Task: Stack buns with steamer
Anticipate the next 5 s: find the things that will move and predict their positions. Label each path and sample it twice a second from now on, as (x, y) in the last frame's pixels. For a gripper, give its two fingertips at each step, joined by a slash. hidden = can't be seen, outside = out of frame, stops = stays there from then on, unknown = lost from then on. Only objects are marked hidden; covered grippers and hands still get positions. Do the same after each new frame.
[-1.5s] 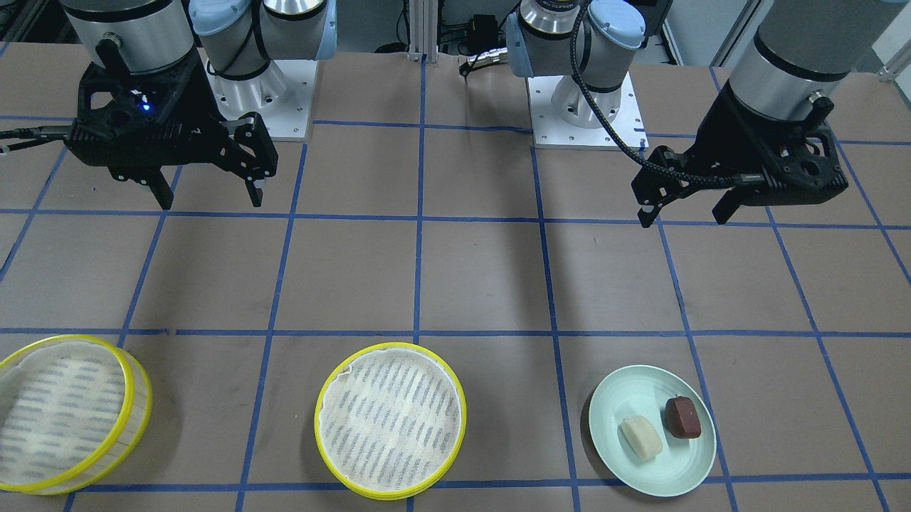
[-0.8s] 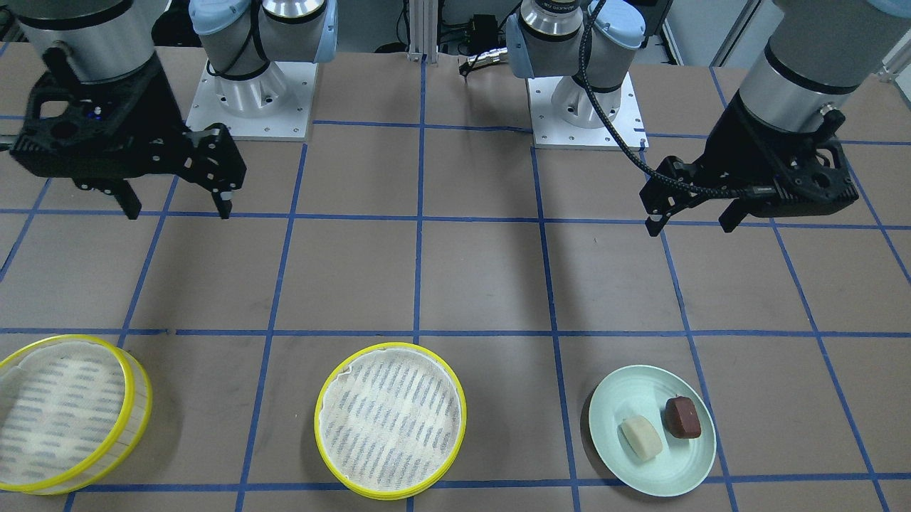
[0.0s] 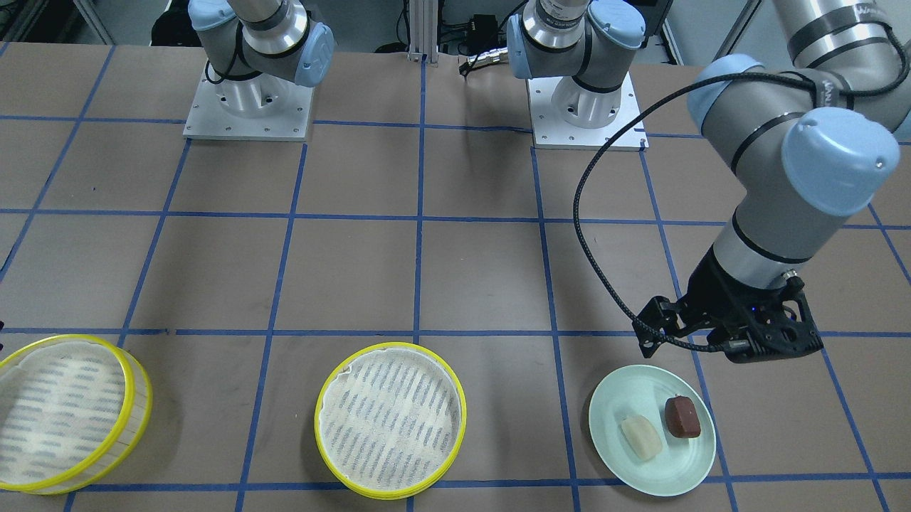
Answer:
white bun: (641, 437) hidden hidden hidden (645, 442) (653, 447) (561, 441) (458, 434) hidden hidden hidden
yellow-rimmed steamer tray: (61, 414) (61, 414) (61, 414) (60, 412) (56, 408) (52, 405) (70, 387) (92, 362) (103, 343) (114, 324) (146, 331)
robot's left gripper: (710, 339)/(648, 346) (697, 407)/(640, 415) (689, 425)/(640, 436) (675, 435)/(630, 448) (652, 436)/(620, 445) (647, 446)/(639, 448) (559, 447)/(553, 450) (438, 428)/(432, 431) (407, 415)/(399, 418) (424, 404)/(382, 424) (430, 402)/(383, 424)
robot's right gripper: outside outside outside outside outside outside outside (8, 347)/(1, 346) (21, 310)/(14, 310) (26, 313)/(19, 312) (33, 311)/(26, 310)

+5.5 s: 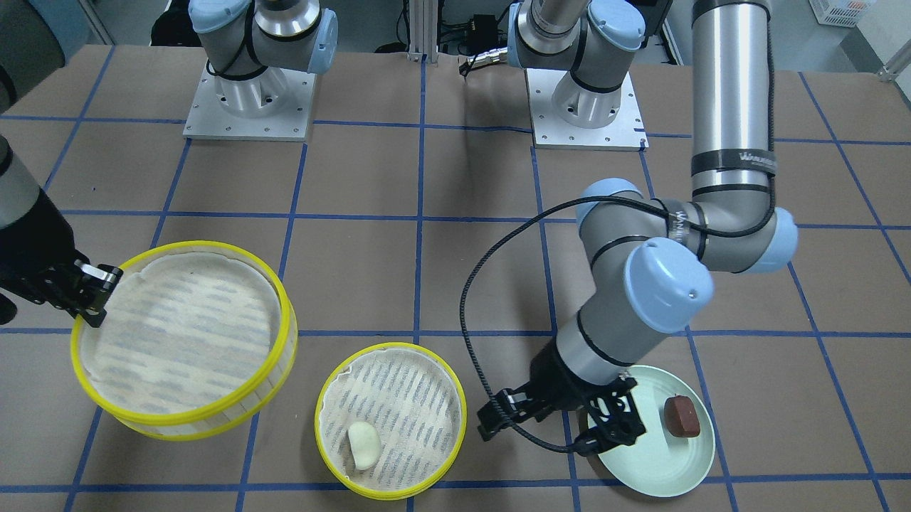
brown bun: (682, 417) (682, 417) (682, 417) (682, 417) (682, 417) (682, 417) (687, 423) (693, 429) (673, 434) (617, 437) (536, 427)
yellow-rimmed steamer tray: (184, 338) (265, 362) (346, 386) (388, 400) (386, 404) stops
robot's left gripper: (532, 413)/(483, 431) (663, 416)/(610, 422) (710, 419)/(655, 414) (724, 427)/(670, 416) (722, 429)/(670, 422) (691, 423)/(652, 421) (681, 419)/(664, 418) (688, 430)/(679, 430) (690, 438)/(682, 438) (601, 440)/(593, 441) (479, 418)/(471, 420)
robot's right gripper: (100, 320)/(93, 319) (232, 367)/(225, 367) (309, 380)/(304, 379) (316, 386)/(311, 386) (314, 389)/(309, 388) (315, 390)/(309, 389) (314, 390)/(309, 389) (317, 388)/(311, 387) (322, 391)/(307, 388) (317, 345)/(258, 336) (281, 212)/(206, 208)

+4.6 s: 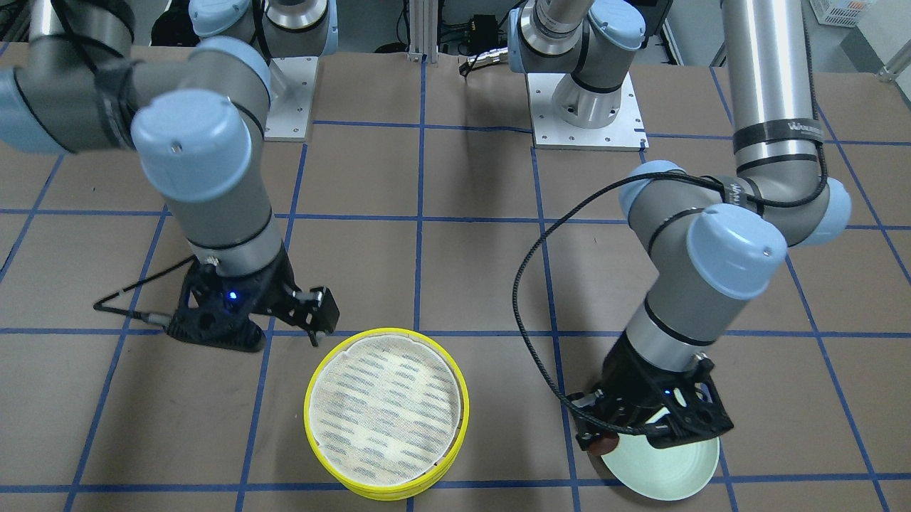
brown bun: (602, 438) (512, 423) (425, 408) (419, 412) (415, 422) (411, 430) stops
robot's left gripper: (568, 437)/(560, 439) (454, 409)/(446, 410) (421, 406)/(403, 410) (439, 400)/(384, 410) (508, 401)/(450, 410) (634, 341)/(572, 347) (680, 256)/(613, 264) (678, 224)/(611, 230) (670, 211)/(604, 217) (673, 210)/(607, 216) (677, 210)/(611, 215)
robot's right gripper: (309, 308)/(240, 299) (273, 187)/(196, 184) (275, 156)/(197, 161) (249, 168)/(167, 169) (243, 170)/(161, 169) (245, 170)/(162, 170) (242, 176)/(159, 175) stops

